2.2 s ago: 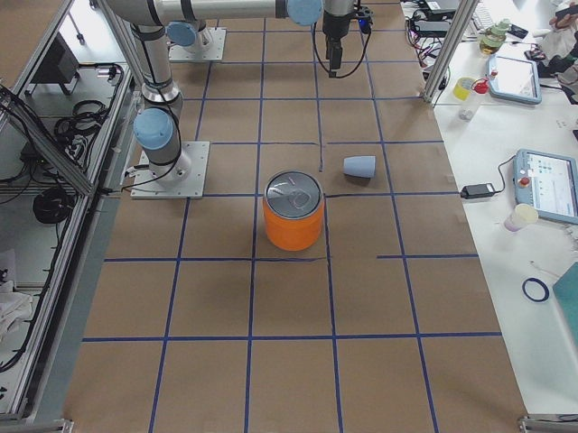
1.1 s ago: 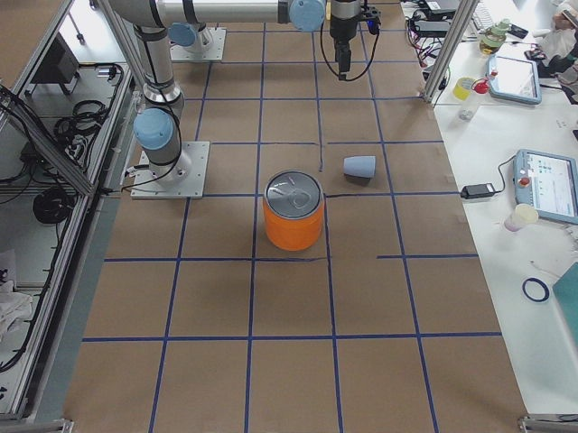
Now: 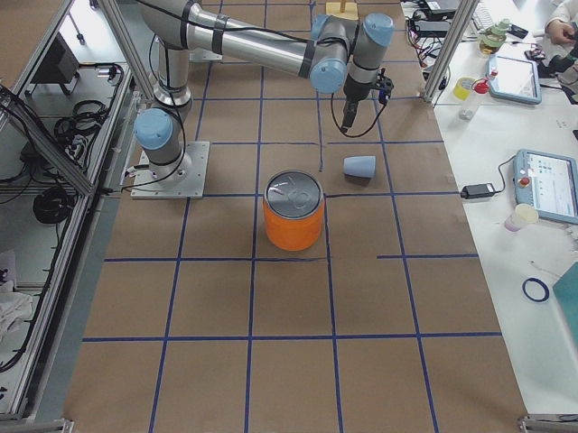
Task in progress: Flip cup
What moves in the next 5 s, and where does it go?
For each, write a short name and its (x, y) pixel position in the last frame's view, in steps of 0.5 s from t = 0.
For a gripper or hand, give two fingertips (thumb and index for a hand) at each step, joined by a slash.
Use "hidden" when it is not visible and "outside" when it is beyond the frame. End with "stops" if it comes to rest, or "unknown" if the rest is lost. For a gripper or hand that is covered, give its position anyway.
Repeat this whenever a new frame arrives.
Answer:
light blue cup: (359, 167) (359, 167) (359, 167) (360, 167) (360, 169) (362, 160) (364, 144) (365, 127) (356, 94) (348, 78) (343, 73)
bystander's hand: (571, 34)/(573, 38) (571, 34)/(574, 38) (571, 34)/(574, 37) (572, 33)/(574, 37) (571, 33)/(574, 37) outside outside outside (560, 11)/(557, 8) stops
robot's right gripper: (346, 112)/(343, 130) (356, 132)/(352, 150) (354, 142)/(349, 160) (356, 156)/(351, 174) (362, 162)/(357, 180) (366, 162)/(362, 179) (370, 147)/(369, 164) (367, 115)/(372, 130) (359, 87)/(369, 99) (346, 74)/(363, 78) (336, 64)/(353, 63)

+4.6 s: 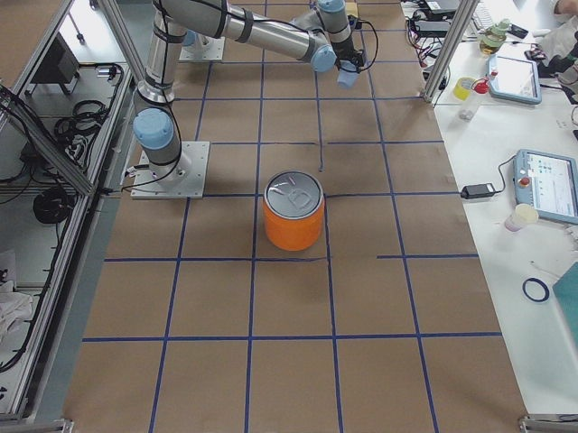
bystander's hand: (559, 11)/(556, 8) (557, 11)/(555, 9) (556, 12)/(554, 10) (558, 18)/(554, 17) (559, 23)/(555, 24) (555, 22)/(552, 21) (551, 18)/(548, 17) (544, 15)/(541, 13) (531, 13)/(527, 12) (518, 10)/(513, 10) (512, 10)/(506, 11)
robot's left gripper: outside outside outside outside outside outside outside outside outside outside (322, 7)/(323, 18)
robot's right gripper: (344, 72)/(361, 75) (334, 65)/(351, 63) (331, 70)/(347, 67) (328, 73)/(345, 70) (325, 75)/(344, 72) (331, 70)/(350, 66) (342, 62)/(362, 61) (351, 60)/(369, 65) (346, 69)/(356, 82) (333, 81)/(334, 95) (322, 85)/(322, 101)

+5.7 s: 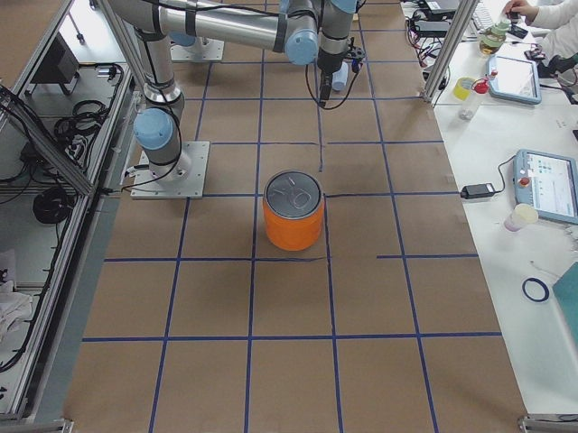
light blue cup: (340, 76) (340, 76) (341, 75) (342, 74) (343, 68) (344, 55) (345, 43) (345, 35) stops
robot's left gripper: (335, 47)/(337, 54) (339, 62)/(342, 65) (343, 70)/(347, 69) (347, 69)/(348, 69) (361, 52)/(361, 52) (356, 32)/(356, 32) (350, 32)/(350, 33) (347, 31)/(347, 38) (349, 8)/(348, 22) outside outside
robot's right gripper: (322, 93)/(321, 107) (322, 90)/(321, 107) (322, 91)/(320, 108) (319, 82)/(318, 99) (317, 70)/(315, 87) (315, 71)/(313, 84) (316, 75)/(315, 86) (316, 70)/(314, 87) stops

